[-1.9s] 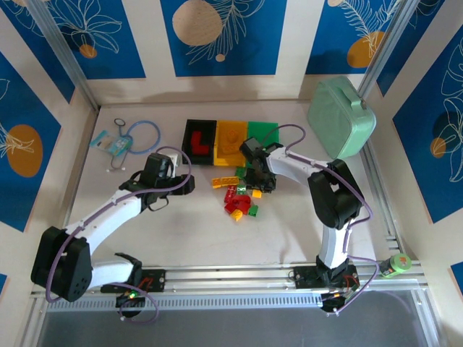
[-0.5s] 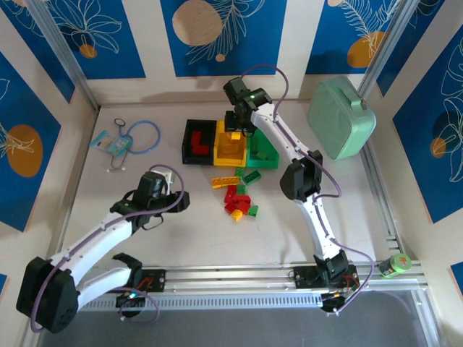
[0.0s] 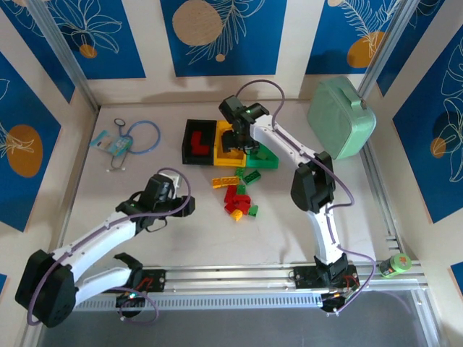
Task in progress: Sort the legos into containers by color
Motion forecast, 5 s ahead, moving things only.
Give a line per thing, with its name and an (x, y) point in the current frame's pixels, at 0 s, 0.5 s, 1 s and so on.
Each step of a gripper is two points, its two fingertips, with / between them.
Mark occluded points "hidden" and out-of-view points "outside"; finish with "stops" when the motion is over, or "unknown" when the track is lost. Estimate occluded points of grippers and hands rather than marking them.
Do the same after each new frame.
small red brick: (230, 207) hidden hidden hidden hidden hidden hidden hidden hidden (206, 143) hidden
robot's left gripper: (177, 202)/(192, 203) (187, 197)/(203, 198) (211, 198)/(225, 202) (221, 204)/(232, 207) (215, 204)/(225, 205) (205, 197)/(218, 199) (204, 201)/(219, 204) (207, 197)/(214, 199) (196, 162)/(203, 163) (196, 137)/(203, 137) (191, 134)/(209, 135)
robot's right gripper: (231, 148)/(250, 146) (243, 162)/(262, 160) (252, 184)/(271, 184) (259, 186)/(276, 187) (261, 186)/(278, 188) (259, 187)/(276, 188) (259, 187)/(275, 189) (259, 187)/(275, 189) (261, 193)/(278, 195) (260, 193)/(277, 195) (257, 196)/(275, 197)

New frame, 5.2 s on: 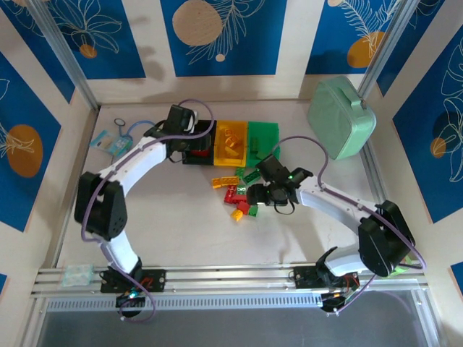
long red brick: (242, 200) (242, 200) (242, 200) (243, 201) (238, 193) (222, 174) (206, 155) (198, 150) (196, 153) stops
robot's left gripper: (186, 140)/(205, 141) (179, 168)/(197, 169) (176, 179)/(192, 180) (175, 181)/(191, 181) (176, 181)/(191, 181) (173, 183)/(187, 183) (170, 193)/(183, 193) (170, 198)/(183, 198) (178, 203)/(192, 204) (195, 194)/(210, 197) (220, 193)/(234, 198)
robot's right gripper: (253, 199)/(271, 199) (236, 194)/(256, 190) (235, 199)/(254, 195) (237, 200)/(254, 196) (241, 199)/(255, 196) (235, 180)/(249, 178) (207, 147)/(220, 145) (192, 134)/(212, 134) (198, 141)/(222, 140) (229, 154)/(254, 154) (254, 176)/(278, 180)

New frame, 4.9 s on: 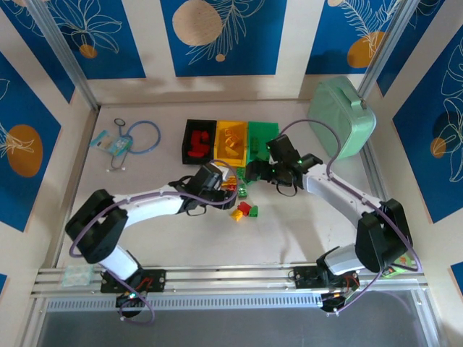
long red brick: (231, 194) (231, 194) (230, 193) (214, 177) (204, 153) (202, 145) stops
robot's left gripper: (218, 193)/(232, 198) (224, 195)/(236, 199) (225, 197)/(231, 200) (213, 185)/(219, 187) (192, 153)/(198, 153) (194, 138)/(210, 139) (185, 157)/(200, 158) (177, 177)/(192, 177) (176, 184)/(190, 184) stops
robot's right gripper: (251, 174)/(275, 177) (262, 180)/(286, 185) (261, 181)/(284, 186) (261, 185)/(284, 189) (258, 190)/(281, 192) (257, 195)/(281, 196) (244, 198)/(265, 194) (234, 201)/(250, 195) (239, 207)/(253, 200) (242, 208)/(253, 202) (243, 210)/(255, 204)

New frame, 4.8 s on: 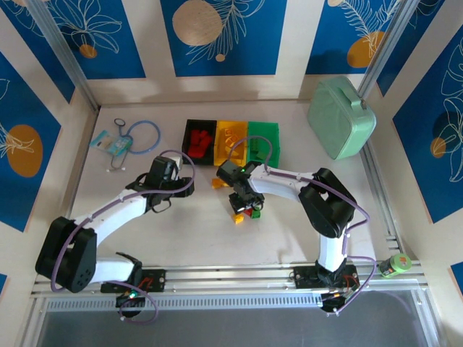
small red brick: (247, 210) hidden hidden hidden hidden hidden (209, 137) stops
robot's left gripper: (178, 185)/(191, 185) (178, 186)/(191, 186) (179, 191)/(190, 191) (181, 206)/(192, 206) (180, 206)/(191, 206) (183, 206)/(196, 207) (213, 209)/(228, 216) (231, 219)/(245, 228) (233, 219)/(246, 227) (233, 219)/(243, 225) (234, 216)/(242, 220)
robot's right gripper: (242, 209)/(254, 203) (245, 211)/(254, 206) (235, 185)/(243, 182) (205, 149)/(213, 147) (195, 138)/(208, 137) (208, 143)/(229, 141) (242, 159)/(264, 161) (256, 169)/(277, 173) (258, 174)/(279, 179) (262, 174)/(282, 179) (266, 177)/(286, 182)

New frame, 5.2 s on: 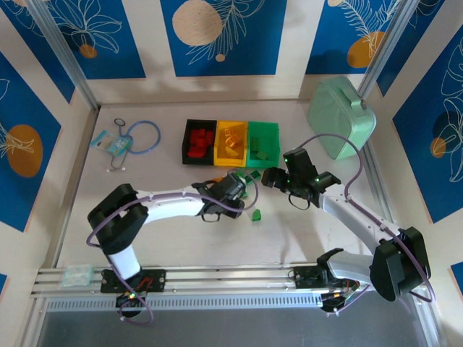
small green brick: (256, 215) (256, 215) (256, 215) (256, 215) (256, 215) (256, 215) (256, 215) hidden hidden (263, 137) (263, 138)
robot's left gripper: (230, 204)/(238, 208) (222, 160)/(231, 161) (223, 146)/(231, 146) (218, 143)/(230, 144) (210, 144)/(224, 145) (196, 168)/(209, 170) (187, 184)/(200, 185) (186, 188)/(199, 189) (183, 193)/(196, 193) (181, 196)/(193, 197) (181, 197)/(194, 197)
robot's right gripper: (268, 178)/(288, 184) (271, 186)/(291, 192) (272, 187)/(291, 193) (272, 187)/(291, 194) (270, 190)/(289, 196) (255, 208)/(275, 208) (250, 214)/(265, 213) (254, 213)/(261, 213) (256, 170)/(263, 170) (262, 143)/(269, 144) (249, 144)/(271, 143)

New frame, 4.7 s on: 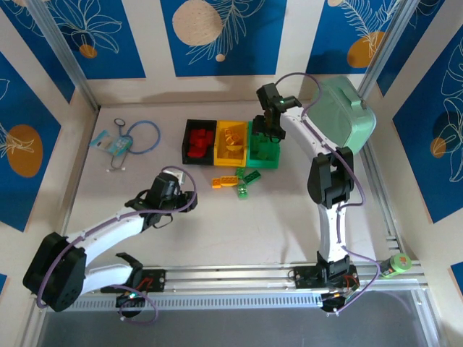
small yellow brick: (216, 183) hidden hidden hidden hidden hidden hidden hidden hidden (226, 153) hidden
robot's left gripper: (181, 196)/(193, 197) (184, 198)/(197, 199) (199, 189)/(212, 189) (209, 181)/(220, 181) (211, 182)/(220, 182) (212, 183)/(216, 183) (213, 166)/(218, 166) (224, 142)/(228, 143) (217, 135)/(228, 137) (206, 152)/(216, 153) (188, 183)/(199, 183)
robot's right gripper: (259, 133)/(275, 135) (252, 155)/(274, 155) (268, 173)/(290, 176) (275, 179)/(297, 184) (275, 181)/(297, 187) (275, 181)/(296, 187) (276, 184)/(297, 190) (279, 189)/(300, 195) (279, 189)/(300, 195) (267, 190)/(288, 193) (236, 179)/(258, 178)

